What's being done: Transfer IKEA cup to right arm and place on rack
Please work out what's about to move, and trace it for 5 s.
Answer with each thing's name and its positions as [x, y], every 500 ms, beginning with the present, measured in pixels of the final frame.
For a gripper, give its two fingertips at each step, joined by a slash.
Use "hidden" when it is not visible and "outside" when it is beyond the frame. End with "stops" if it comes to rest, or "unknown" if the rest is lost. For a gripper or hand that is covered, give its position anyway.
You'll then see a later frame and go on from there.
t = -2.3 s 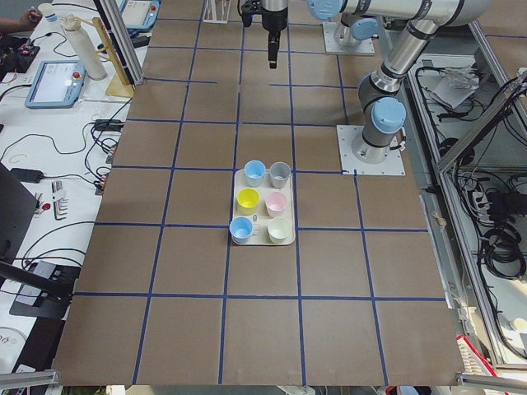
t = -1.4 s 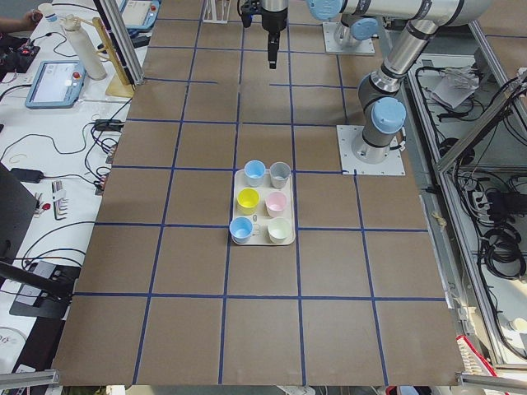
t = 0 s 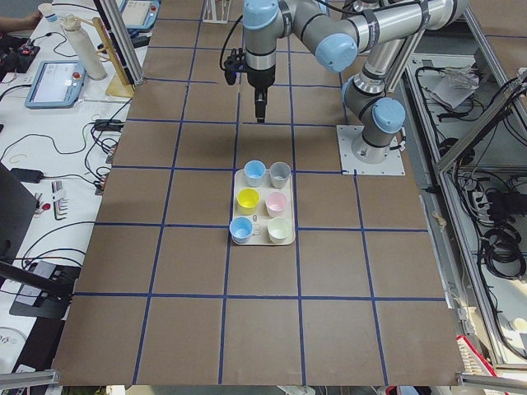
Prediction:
cream plastic cup: [279, 230] [279, 230] [279, 230] [279, 230] hidden hidden hidden hidden hidden hidden [265, 116]
robot's left gripper: [261, 120]/[263, 100] [263, 167]/[268, 145] [270, 207]/[276, 182] [273, 236]/[279, 211] [274, 252]/[280, 226] [275, 255]/[280, 230] [275, 255]/[280, 231] [278, 244]/[279, 238] [280, 230]/[280, 229] [273, 186]/[273, 186] [262, 126]/[262, 125]

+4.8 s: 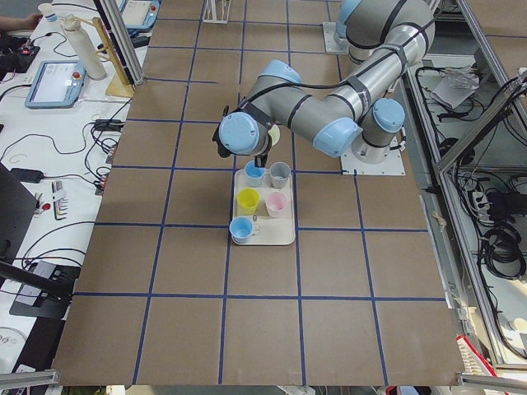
cream plastic cup: [269, 135] [259, 91] [254, 53] [253, 35] hidden hidden hidden hidden hidden hidden hidden
robot's left gripper: [268, 150]/[268, 149] [255, 96]/[255, 96] [258, 65]/[258, 64] [261, 34]/[261, 33] [262, 18]/[262, 17] [259, 0]/outside outside outside outside outside [263, 1]/outside

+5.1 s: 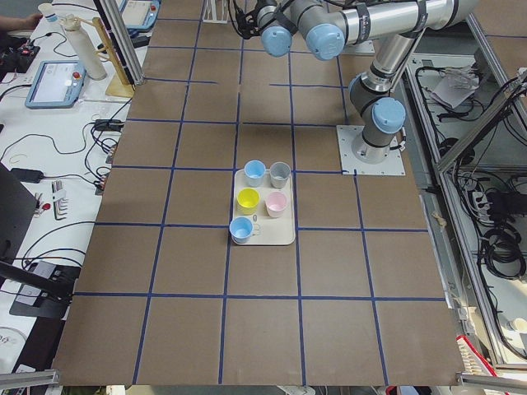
robot's left gripper: [263, 2]/outside [267, 20]/outside [264, 56]/[259, 30] [262, 80]/[261, 60] [270, 84]/[271, 65] [275, 84]/[276, 67] [274, 80]/[276, 63] [275, 73]/[278, 57] [276, 68]/[279, 52] [278, 74]/[280, 58] [270, 76]/[272, 59]
robot's right gripper: outside outside outside [245, 3]/[245, 3] outside outside outside outside outside outside outside

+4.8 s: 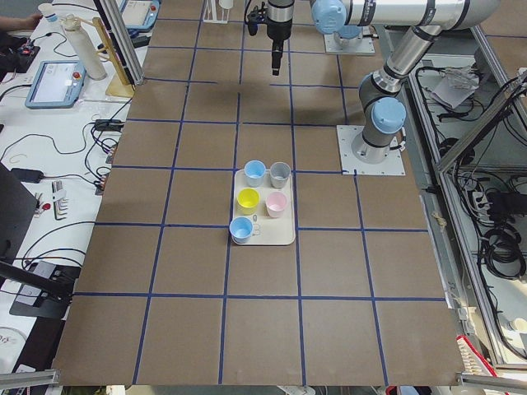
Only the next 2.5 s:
robot's left gripper: [274, 75]/[276, 59] [265, 76]/[267, 60] [262, 77]/[264, 60] [258, 75]/[260, 59] stops

